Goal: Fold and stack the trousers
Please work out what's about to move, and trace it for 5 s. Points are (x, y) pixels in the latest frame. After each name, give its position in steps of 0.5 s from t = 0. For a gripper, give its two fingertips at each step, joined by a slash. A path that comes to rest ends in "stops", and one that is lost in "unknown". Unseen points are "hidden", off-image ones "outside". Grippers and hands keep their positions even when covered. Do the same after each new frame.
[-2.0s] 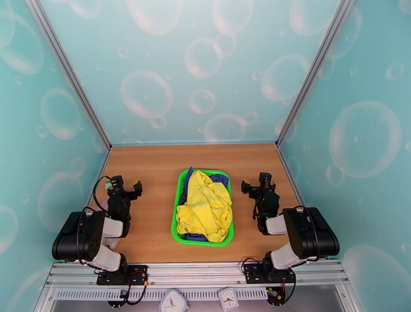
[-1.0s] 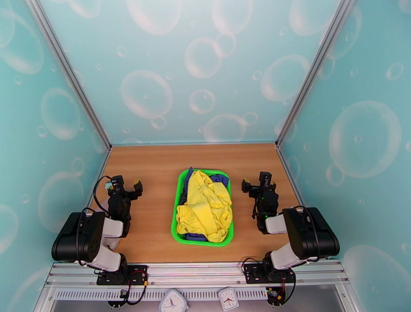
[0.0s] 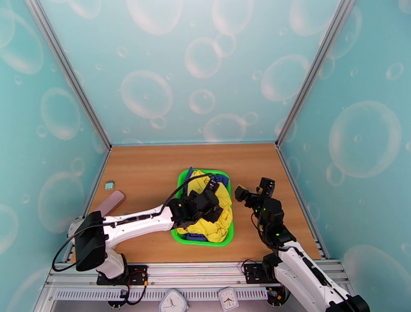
yellow trousers: (206, 208) (207, 208) (204, 198) (173, 164) (146, 161) (147, 183) stops
green plastic basket: (203, 207) (203, 207) (203, 207) (203, 207) (203, 207) (203, 207) (203, 207) (204, 206) (213, 196) (240, 171) (248, 155)
navy blue trousers: (204, 205) (204, 205) (204, 205) (204, 205) (204, 205) (204, 205) (204, 205) (205, 204) (215, 193) (242, 171) (249, 155)
left gripper: (207, 198)/(222, 211) (212, 204)/(215, 207) (191, 176)/(195, 178) (150, 139)/(154, 139) (126, 146)/(130, 146) (134, 177)/(137, 178) (128, 179)/(132, 179) (126, 180)/(130, 180) (126, 180)/(130, 180) (127, 180)/(131, 180) (132, 180)/(136, 180)
right gripper: (240, 187)/(263, 191) (240, 187)/(263, 191) (240, 187)/(263, 191) (233, 189)/(257, 191) (212, 206)/(233, 202) (182, 241)/(192, 224) (186, 250)/(192, 233) (190, 245)/(192, 239) (193, 225)/(195, 221) (203, 176)/(206, 173) (213, 152)/(216, 150)

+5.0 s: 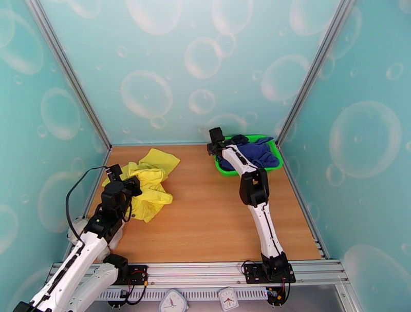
yellow trousers: (145, 184) (149, 185) (172, 187) (189, 188) (189, 186) (189, 185) (189, 184) (189, 180) (196, 170) (206, 173) (209, 173)
green plastic basket: (248, 155) (256, 154) stops
navy blue trousers: (249, 155) (256, 154) stops
left gripper: (132, 180)/(136, 180) (141, 181)/(145, 181) (168, 179)/(171, 180) (182, 179)/(189, 181) (172, 183)/(187, 186) (164, 186)/(186, 189) (162, 186)/(184, 188) (159, 184)/(182, 186) (157, 181)/(180, 184) (155, 172)/(177, 175) (166, 172)/(182, 178)
right gripper: (213, 152)/(216, 150) (215, 146)/(229, 144) (224, 137)/(245, 137) (228, 146)/(252, 147) (221, 182)/(242, 182) (214, 211)/(232, 211) (209, 211)/(222, 210) (211, 190)/(214, 188) (214, 149)/(217, 147) (229, 153)/(233, 151) (236, 153)/(239, 151)

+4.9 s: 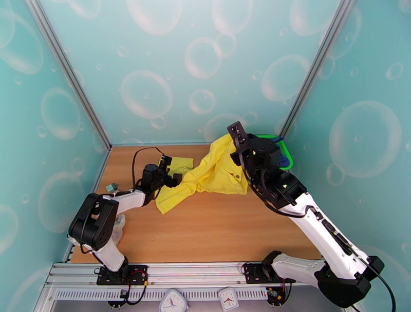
yellow trousers: (209, 173) (209, 174) (208, 172) (179, 152) (179, 161) (187, 179) (196, 196) (194, 198) (193, 199) (193, 202) (201, 211)
left gripper: (163, 171)/(180, 178) (179, 175)/(188, 181) (173, 167)/(177, 169) (130, 145)/(134, 145) (125, 156)/(134, 156) (131, 176)/(146, 176) (137, 196)/(158, 196) (188, 193)/(204, 201) (220, 197)/(229, 206) (223, 218)/(226, 221) (218, 237)/(223, 251)
right gripper: (236, 153)/(239, 151) (236, 153)/(239, 150) (239, 145)/(242, 142) (226, 129)/(229, 127) (234, 146)/(242, 145) (249, 170)/(263, 171) (263, 195)/(284, 198) (264, 193)/(286, 196) (264, 192)/(285, 195) (262, 191)/(284, 195) (254, 193)/(275, 195)

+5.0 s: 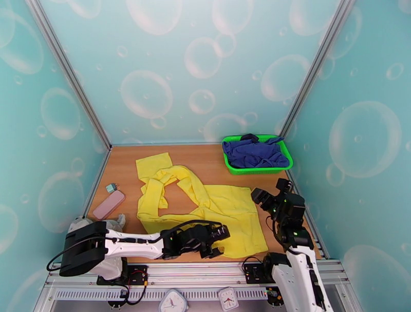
yellow trousers: (201, 211) (202, 211) (212, 210) (214, 209) (217, 208) (219, 206) (220, 206) (218, 206) stops
left gripper: (218, 237)/(223, 251) (177, 201)/(193, 206) (157, 192)/(174, 196) (145, 192)/(160, 195) (150, 189)/(157, 191) (151, 186)/(154, 187) (131, 188)/(135, 188) (124, 182)/(128, 182) (128, 169)/(132, 169) (143, 188)/(151, 192) (158, 206)/(164, 210)
right gripper: (254, 193)/(275, 195) (230, 200)/(248, 199) (254, 194)/(270, 196) (236, 198)/(254, 198) (241, 195)/(259, 196) (249, 192)/(267, 192) (254, 195)/(272, 195) (257, 196)/(275, 197) (259, 196)/(276, 198) (243, 196)/(263, 198) (232, 202)/(253, 202)

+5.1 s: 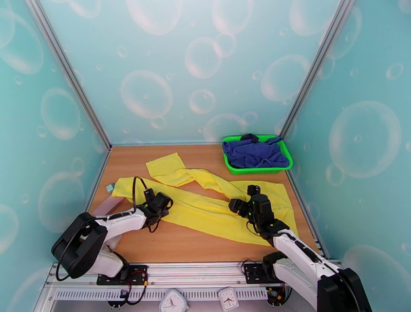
yellow trousers: (215, 205) (215, 208) (215, 208) (220, 209) (225, 209) stops
left gripper: (162, 209)/(165, 211) (181, 220)/(184, 222) (139, 195)/(155, 202) (134, 196)/(150, 202) (134, 189)/(149, 194) (152, 157)/(166, 157) (148, 164)/(158, 164) (148, 165)/(155, 165) (146, 166)/(153, 166) (144, 166)/(152, 167) (151, 161)/(160, 163)
right gripper: (231, 204)/(251, 204) (247, 202)/(265, 204) (241, 202)/(261, 203) (249, 197)/(269, 198) (249, 189)/(268, 190) (216, 173)/(234, 172) (204, 170)/(218, 169) (207, 173)/(216, 172) (212, 173)/(215, 173) (212, 175)/(215, 174) (210, 182)/(213, 181)

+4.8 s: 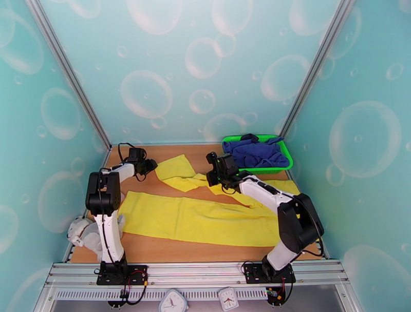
left gripper: (148, 164)/(157, 166) (156, 157)/(166, 158) (163, 150)/(175, 150) (174, 155)/(185, 155) (183, 163)/(189, 164) (181, 163)/(184, 164) (178, 162)/(181, 163) (180, 162)/(183, 162) (168, 153)/(171, 154) (153, 142)/(156, 142) (135, 151)/(140, 152)
right gripper: (210, 180)/(213, 179) (210, 184)/(213, 183) (210, 188)/(213, 187) (209, 198)/(212, 196) (209, 207)/(212, 205) (212, 208)/(215, 206) (213, 207)/(216, 205) (214, 206)/(217, 204) (213, 192)/(216, 191) (211, 175)/(215, 174) (204, 181)/(210, 178)

